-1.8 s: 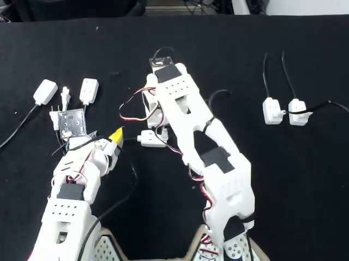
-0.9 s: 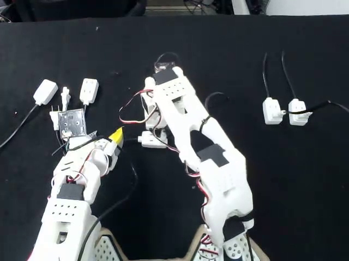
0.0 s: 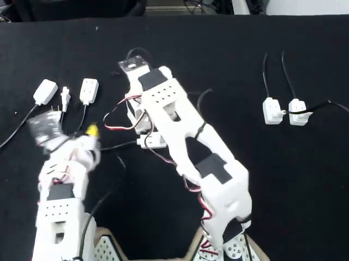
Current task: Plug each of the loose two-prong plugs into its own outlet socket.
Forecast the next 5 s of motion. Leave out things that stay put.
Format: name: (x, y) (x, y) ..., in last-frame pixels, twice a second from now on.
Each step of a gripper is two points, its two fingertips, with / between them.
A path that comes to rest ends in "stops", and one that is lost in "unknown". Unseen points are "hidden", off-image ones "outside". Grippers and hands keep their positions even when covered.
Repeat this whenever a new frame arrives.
white outlet socket with black cord: (152, 141) (152, 141) (154, 142) (158, 140) hidden (246, 101) (249, 103) (250, 106) hidden hidden hidden
white two-prong plug with black cord: hidden hidden hidden hidden (221, 113) (235, 106) (238, 109) (238, 112) stops
left gripper: (93, 125)/(97, 123) (69, 126)/(71, 123) (69, 126)/(71, 123) (69, 126)/(71, 123) (71, 126)/(74, 123) (75, 125)/(77, 123) (75, 125)/(77, 123) (75, 125)/(77, 123) (77, 125)/(79, 122) (81, 123)/(83, 121) (86, 122)/(89, 120)
right gripper: (152, 131)/(163, 127) (148, 146)/(156, 130) (153, 150)/(157, 134) (180, 137)/(187, 124) (225, 114)/(238, 106) (240, 103)/(254, 100) (242, 105)/(256, 103) (242, 104)/(260, 103) (224, 86)/(243, 83) (200, 101)/(215, 97) (176, 124)/(185, 121)

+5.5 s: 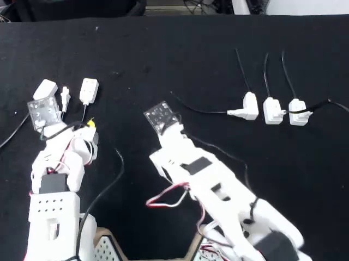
left gripper: (91, 120)/(94, 118) (78, 107)/(74, 107) (61, 90)/(48, 87) (54, 92)/(40, 86) (49, 97)/(36, 89) (46, 98)/(32, 90) (44, 98)/(29, 91) outside outside outside outside
right gripper: (152, 148)/(156, 146) (152, 148)/(156, 146) (152, 148)/(155, 146) (152, 148)/(155, 146) (152, 148)/(155, 146) (152, 148)/(155, 146) (152, 148)/(155, 146) (152, 148)/(155, 146) (152, 148)/(155, 146) (159, 145)/(162, 143) (168, 141)/(171, 139)

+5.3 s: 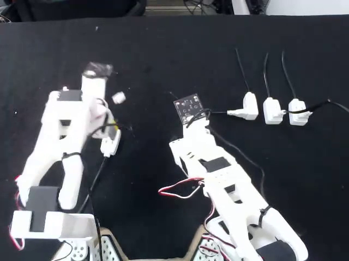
white outlet socket with black cord: (111, 142) (111, 142) (111, 142) (103, 138) (96, 134) (95, 135) (100, 140) (105, 142) (110, 142) (122, 141) (128, 156)
left gripper: (118, 132)/(107, 131) (104, 162)/(98, 160) (115, 157)/(104, 153) (103, 148)/(94, 146) (92, 139)/(84, 138) (91, 133)/(84, 133) (97, 128)/(92, 129) (100, 130)/(95, 131) (100, 135)/(95, 136) (118, 129)/(115, 130) (134, 140)/(131, 142)

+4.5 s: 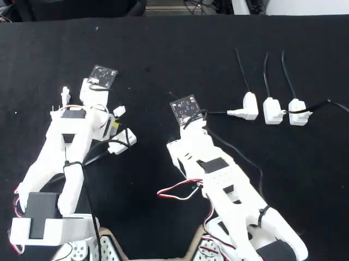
white outlet socket with black cord: (122, 141) (128, 156) (130, 164) stops
white two-prong plug with black cord: (56, 118) (56, 118) (56, 118) (56, 118) (56, 119) (55, 128) (50, 141) (47, 147) (48, 146) (48, 151) (49, 152)
left gripper: (118, 129)/(115, 130) (134, 140)/(131, 142) (130, 136)/(128, 136) (88, 112)/(85, 114) (55, 96)/(52, 99) (59, 110)/(55, 113) (54, 120)/(50, 123) (49, 128)/(42, 134) (54, 134)/(40, 144) (58, 139)/(44, 153) (63, 146)/(49, 157)
right gripper: (171, 140)/(174, 138) (176, 136)/(179, 134) stops

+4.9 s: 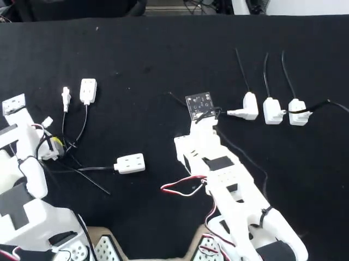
white outlet socket with black cord: (130, 164) (130, 164) (130, 164) (130, 164) (130, 164) hidden hidden (129, 162) (126, 155) (123, 148) (123, 148)
white two-prong plug with black cord: (49, 152) (49, 152) hidden hidden hidden hidden (171, 151) stops
left gripper: (63, 146)/(49, 157) (56, 145)/(47, 154) (44, 136)/(39, 142) (65, 127)/(59, 131) (122, 139)/(116, 142) (153, 161)/(148, 161) (165, 164)/(156, 157) (129, 173)/(122, 162) (119, 164)/(113, 156) (111, 156)/(107, 151) (111, 150)/(108, 149)
right gripper: (179, 134)/(183, 133) (173, 138)/(177, 136) (173, 138)/(177, 136) (177, 136)/(180, 134) (185, 133)/(189, 131) (190, 136)/(194, 134) (191, 141)/(198, 138) (178, 141)/(187, 138) (170, 148)/(182, 143) (163, 154)/(178, 148) (163, 154)/(178, 150)

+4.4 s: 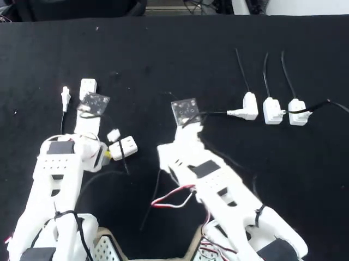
white two-prong plug with black cord: (170, 153) (170, 153) (170, 153) (170, 153) (170, 152) (170, 151) (168, 150) (167, 151) (168, 152) hidden (164, 116)
left gripper: (111, 157)/(107, 152) (111, 151)/(108, 149) (112, 145)/(108, 147) (112, 139)/(109, 145) (112, 139)/(109, 145) (112, 139)/(109, 145) (112, 139)/(109, 145) (112, 139)/(109, 145) (112, 139)/(109, 145) (112, 139)/(109, 144) (113, 124)/(113, 127)
right gripper: (163, 153)/(178, 147) (163, 154)/(178, 150) (162, 155)/(178, 152) (162, 156)/(178, 154) (164, 154)/(178, 150) (165, 153)/(178, 146) (166, 151)/(177, 143) (165, 152)/(174, 144) (167, 158)/(174, 148) (165, 144)/(172, 137) (160, 120)/(169, 116)

